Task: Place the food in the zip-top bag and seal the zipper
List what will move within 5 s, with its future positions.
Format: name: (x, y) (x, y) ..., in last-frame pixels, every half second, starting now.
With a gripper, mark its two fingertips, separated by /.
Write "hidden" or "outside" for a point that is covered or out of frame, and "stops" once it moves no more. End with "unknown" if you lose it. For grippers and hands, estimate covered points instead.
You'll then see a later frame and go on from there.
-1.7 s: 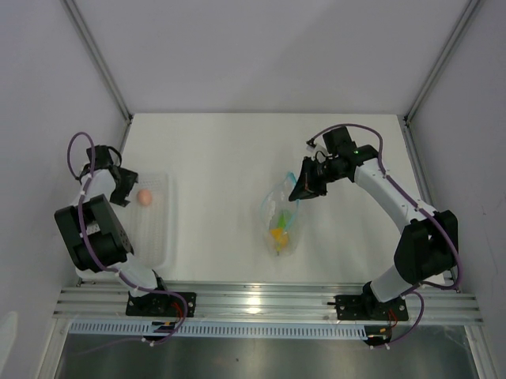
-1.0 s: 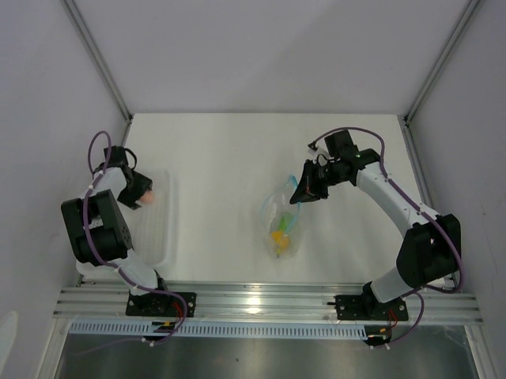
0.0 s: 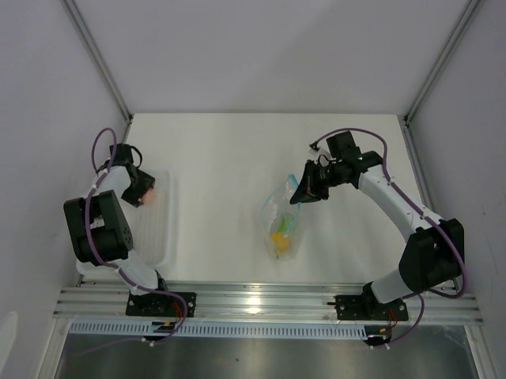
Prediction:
peach-coloured egg: (148, 197) (130, 196) (123, 196) hidden hidden hidden (149, 201) (147, 202) (142, 201) stops
purple eggplant: hidden hidden hidden hidden (145, 231) (143, 230) (131, 234) (132, 235) (139, 235) stops
white plastic basket: (130, 220) (131, 217) (131, 216) (133, 216) (147, 217) stops
robot's left gripper: (142, 203)/(151, 189) (146, 199)/(149, 194) (141, 195)/(143, 193) (170, 211)/(170, 211) (176, 215)/(178, 213) (153, 212)/(160, 193) (148, 216)/(154, 195) (146, 215)/(151, 194) (146, 215)/(150, 194) (139, 215)/(143, 194) (136, 215)/(140, 193)

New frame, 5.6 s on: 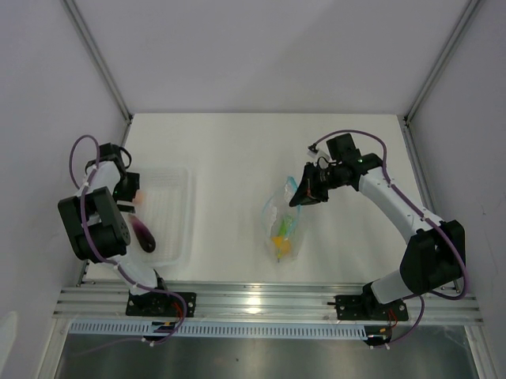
clear zip-top bag with blue zipper: (282, 220) (282, 220) (281, 223) (281, 226) (281, 229) stops
peach-coloured egg: (137, 198) (134, 201) (134, 200) (134, 200) (134, 200) (134, 201) (135, 207) (135, 213) stops
yellow-orange toy food: (281, 245) (281, 245) (281, 247) (281, 249) (281, 252) (281, 253) stops
green toy vegetable: (286, 227) (286, 227) (288, 230) (289, 233) (290, 235) (291, 238) stops
robot's left gripper: (133, 212)/(137, 191) (127, 208)/(134, 188) (125, 207)/(134, 188) (124, 193)/(138, 178) (142, 188)/(151, 182) (139, 191)/(149, 184) (132, 198)/(142, 192) (125, 204)/(144, 192) (122, 217)/(141, 203) (123, 223)/(140, 209) (122, 222)/(136, 208)
robot's right gripper: (290, 204)/(290, 204) (290, 204)/(290, 204) (290, 205)/(290, 205) (289, 208)/(289, 208) (289, 213)/(289, 213) (289, 215)/(289, 215) stops

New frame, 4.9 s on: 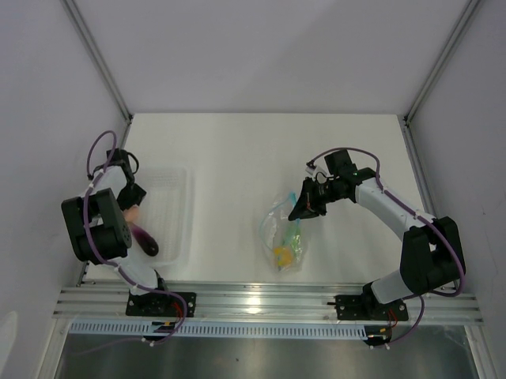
peach-coloured egg: (131, 213) (131, 215) (130, 214) (130, 213) (132, 208) (149, 198) (191, 188) (239, 185) (278, 212) (277, 220) (276, 232)
green toy vegetable: (293, 240) (293, 239) (294, 240) (294, 240) (295, 239) (296, 238) (296, 237) (297, 236) (297, 234) (298, 232) (301, 231)
robot's left gripper: (120, 221)/(136, 206) (124, 222)/(135, 211) (122, 223)/(134, 211) (123, 220)/(134, 209) (125, 214)/(137, 203) (142, 204)/(155, 193) (184, 192)/(199, 183) (234, 181)/(249, 177) (277, 211)/(291, 211) (274, 220)/(290, 220) (262, 215)/(287, 216)
robot's right gripper: (289, 218)/(289, 218) (289, 218)/(289, 218) (290, 219)/(290, 219) (290, 219)/(290, 219) (290, 218)/(290, 218) (292, 216)/(292, 216) (292, 216)/(292, 216) (289, 210)/(289, 210) stops

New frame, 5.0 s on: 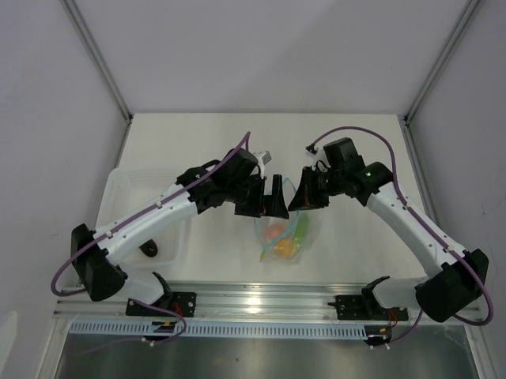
clear zip-top bag with blue zipper: (287, 223) (288, 224) (286, 227) (289, 233) (293, 234) (297, 233) (300, 230) (301, 228) (302, 226) stops
peach-coloured egg: (275, 232) (285, 231) (284, 235) (294, 239) (298, 240) (302, 239) (303, 238) (304, 237) (301, 233) (298, 231) (296, 231)
purple eggplant: (142, 240) (142, 240) (142, 240) (142, 240) (142, 240) (144, 238) (179, 207) (233, 188) (276, 212) (281, 221) (288, 219)
white plastic basket: (145, 218) (145, 218) (145, 218) (145, 218) (145, 218) (143, 219) (154, 218) (163, 217) stops
yellow-orange toy food: (284, 247) (287, 249) (285, 251) (291, 256) (295, 257) (296, 256) (298, 255) (299, 253) (299, 250) stops
green toy vegetable: (300, 231) (301, 231) (301, 234) (308, 241) (313, 244) (316, 244) (318, 243) (318, 241) (316, 235) (313, 232) (311, 231)
robot's left gripper: (262, 215)/(288, 216) (216, 195)/(243, 189) (144, 225)/(166, 204) (133, 248)/(151, 225) (137, 254)/(153, 232) (146, 250)/(153, 241) (167, 224)/(176, 214) (244, 194)/(252, 192) (275, 227)/(282, 227) (277, 239)/(286, 237) (281, 223)/(294, 221)
robot's right gripper: (289, 209)/(289, 209) (290, 209)/(290, 209) (288, 213)/(288, 213) (288, 219)/(288, 219) (290, 218)/(290, 218) (294, 215)/(294, 215) (295, 213)/(295, 213) stops

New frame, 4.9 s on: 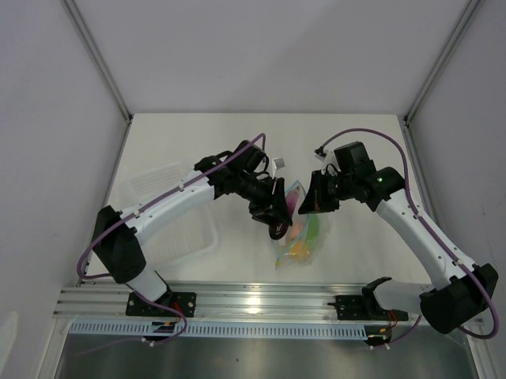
clear zip-top bag with blue zipper: (300, 225) (294, 223) (290, 221) (290, 224) (287, 226) (269, 216) (262, 210) (269, 214) (277, 212) (287, 219) (290, 229)
peach-coloured egg: (296, 231) hidden hidden hidden hidden (247, 228) (254, 232) (261, 236) (264, 232) (280, 238) hidden
purple eggplant: (285, 215) (296, 229) (293, 229) (292, 231) (288, 232) (269, 222) (262, 218) (269, 221) (277, 219) (286, 226) (285, 234)
yellow-orange toy food: (299, 249) (292, 248) (290, 248) (289, 251) (287, 251) (274, 242) (271, 237) (277, 241) (279, 241) (290, 249) (291, 259)
green toy vegetable: (311, 231) (308, 234) (303, 228) (301, 232) (296, 236) (260, 227) (240, 225) (248, 228) (257, 222) (277, 225) hidden
robot's left gripper: (281, 227)/(291, 225) (273, 222)/(297, 219) (245, 199)/(271, 201) (269, 202)/(294, 204) (277, 203)/(277, 203) (263, 189)/(263, 189) (265, 193)/(265, 193) (267, 194)/(267, 194) (253, 203)/(271, 192) (269, 179)/(282, 209) (289, 195)/(288, 232)
robot's right gripper: (299, 211)/(299, 211) (297, 207)/(297, 207) (300, 205)/(300, 205) (294, 209)/(294, 209) (289, 205)/(305, 204) (282, 238)/(297, 228) (294, 232)/(313, 222) (297, 235)/(311, 230) (305, 229)/(305, 229) (297, 239)/(297, 239) (295, 244)/(295, 244)

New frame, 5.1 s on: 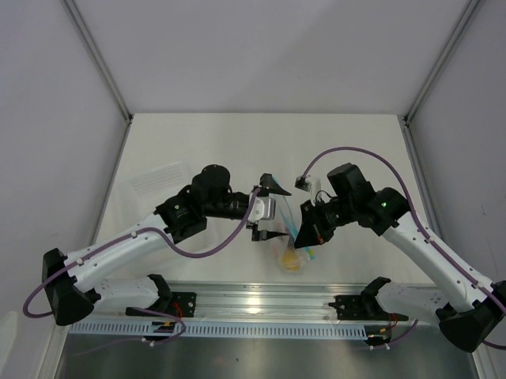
clear zip-top bag with blue zipper: (290, 231) (287, 234) (283, 238) (278, 238) (275, 238) (274, 238) (273, 238) (270, 236) stops
purple eggplant: (285, 235) (280, 236) (276, 237) (275, 237) (275, 238) (276, 238) (274, 238) stops
yellow-orange toy food: (291, 261) (293, 261) (294, 261) (297, 256) (298, 252) (298, 251) (297, 249) (293, 252) stops
robot's left gripper: (292, 197)/(289, 233) (297, 219)/(289, 248) (287, 229)/(287, 229) (281, 227)/(281, 227) (279, 228)/(279, 228) (280, 227)/(280, 227) (279, 227)/(279, 227) (294, 214)/(297, 229) (309, 217)/(310, 232) (309, 225)/(309, 231) (307, 229)/(307, 229)
robot's right gripper: (295, 245)/(295, 245) (294, 247)/(294, 247) (294, 248)/(296, 246) (301, 239)/(311, 234) (302, 237)/(312, 233) (307, 239)/(313, 237) (311, 236)/(311, 236) (304, 235)/(304, 235) stops

